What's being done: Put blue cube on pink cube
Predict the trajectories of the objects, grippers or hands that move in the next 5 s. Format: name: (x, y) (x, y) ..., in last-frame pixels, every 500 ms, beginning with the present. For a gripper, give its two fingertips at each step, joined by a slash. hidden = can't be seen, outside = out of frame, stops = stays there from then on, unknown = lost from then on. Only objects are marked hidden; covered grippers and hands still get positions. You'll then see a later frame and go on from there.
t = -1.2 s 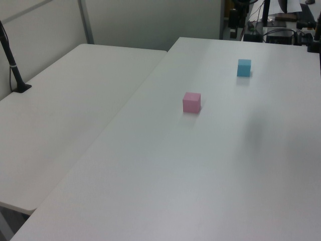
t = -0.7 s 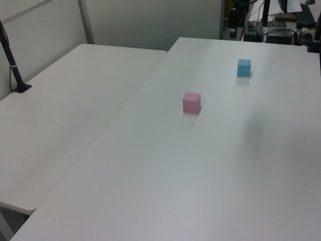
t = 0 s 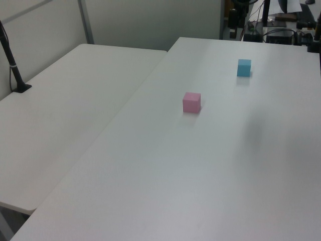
gripper: (241, 28)/(233, 38) (240, 29)/(233, 38) (240, 27)/(233, 37) (241, 26)/(233, 37) (241, 27)/(233, 37) (243, 28)/(232, 38) (248, 29)/(237, 39) (271, 25)/(255, 32) (260, 45)/(241, 45) (261, 54)/(242, 54) (259, 60)/(241, 60)

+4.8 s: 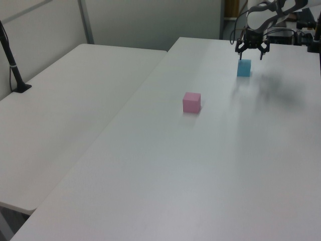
blue cube: (244, 68) (244, 68) (245, 67) (247, 50) (242, 35) (233, 43) (214, 60) (194, 79) (189, 85) (190, 86) (192, 90)
gripper: (260, 59)/(242, 59) (257, 62)/(239, 62) (251, 68)/(240, 68) (253, 51)/(241, 51) (247, 34)/(236, 36) (236, 40)/(232, 45) (212, 59)/(211, 65) (194, 77)/(192, 84) (191, 82)/(187, 88) (192, 84)/(188, 90) (194, 88)/(191, 95)

